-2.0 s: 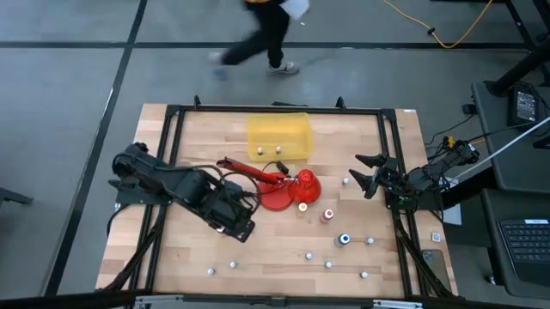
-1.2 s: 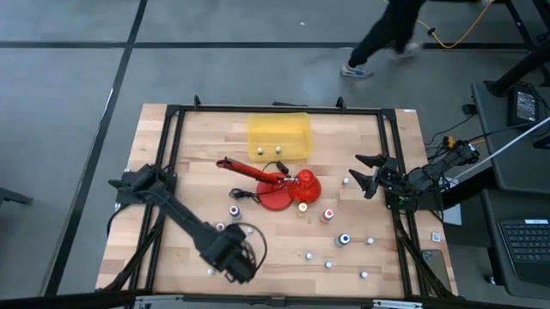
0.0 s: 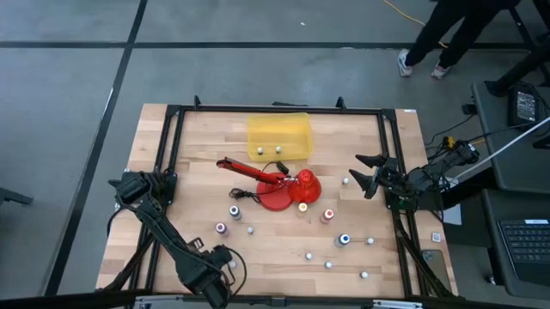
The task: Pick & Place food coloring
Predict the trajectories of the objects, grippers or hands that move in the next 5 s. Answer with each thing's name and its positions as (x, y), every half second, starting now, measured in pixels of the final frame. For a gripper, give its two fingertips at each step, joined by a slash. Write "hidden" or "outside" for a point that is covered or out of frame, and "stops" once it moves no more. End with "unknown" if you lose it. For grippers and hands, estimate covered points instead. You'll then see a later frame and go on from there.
robot's left gripper: (209, 264)/(213, 270) (209, 261)/(212, 267) (214, 269)/(218, 275) (212, 265)/(216, 272) (211, 266)/(214, 273) (211, 268)/(213, 272) (212, 267)/(213, 270) (219, 245)/(219, 248) (245, 197)/(246, 199) (267, 153)/(268, 154) (276, 125)/(277, 127)

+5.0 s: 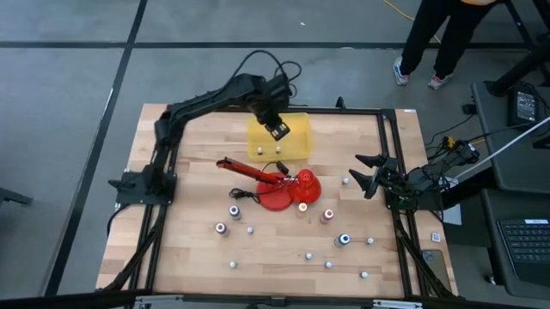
robot's left gripper: (276, 125)/(277, 127) (274, 130)/(275, 132) (276, 135)/(277, 137) (274, 141)/(274, 143) (270, 145)/(271, 147) (267, 145)/(269, 149) (268, 141)/(270, 145) (264, 132)/(267, 137) (234, 127)/(240, 136) (240, 180)/(240, 193) (241, 217)/(236, 229)

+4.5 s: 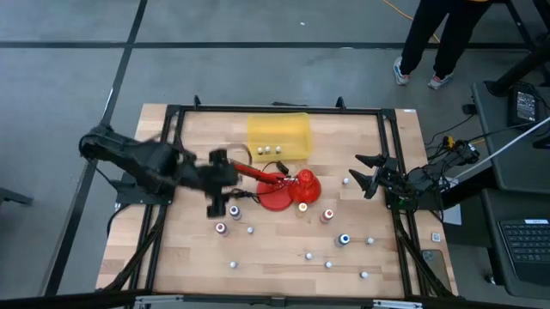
robot's left gripper: (240, 180)/(240, 193) (241, 217)/(236, 229) (256, 222)/(251, 233) (254, 224)/(249, 234) (255, 224)/(250, 234) (255, 227)/(251, 235) (253, 231)/(251, 233) (251, 229)/(249, 233) (251, 227)/(247, 233) (248, 228)/(247, 231) (253, 214)/(252, 217)

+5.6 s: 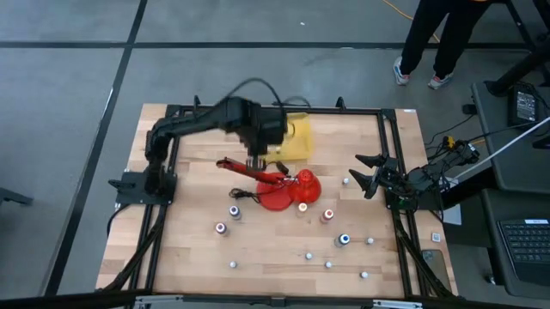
robot's left gripper: (263, 147)/(263, 150) (270, 132)/(271, 135) (273, 136)/(274, 138) (274, 142)/(274, 144) (274, 147)/(275, 149) (273, 145)/(274, 150) (273, 128)/(275, 135) (270, 152)/(270, 169) (253, 217)/(246, 231) (242, 250)/(231, 259) (240, 261)/(230, 269)

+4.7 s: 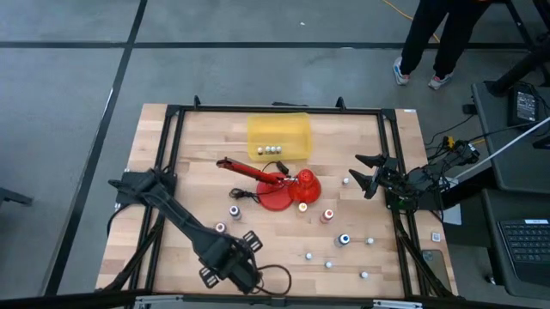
robot's left gripper: (243, 256)/(233, 265) (239, 261)/(229, 269) (238, 261)/(229, 269) (238, 261)/(232, 266) (236, 263)/(233, 265) (249, 234)/(247, 238) (272, 161)/(273, 165) (274, 130)/(275, 133) (262, 134)/(263, 137) (265, 142)/(266, 144) (265, 144)/(267, 146)

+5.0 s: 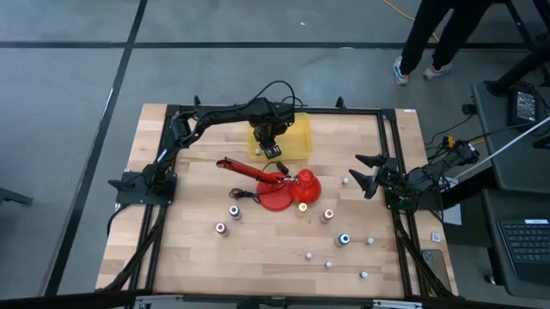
robot's left gripper: (265, 144)/(267, 146) (263, 147)/(264, 149) (262, 146)/(265, 151) (264, 138)/(267, 143) (270, 131)/(274, 143) (234, 202)/(223, 218) (236, 212)/(222, 220) (240, 205)/(227, 212) (241, 206)/(229, 213) (238, 209)/(229, 214) (236, 212)/(230, 217)

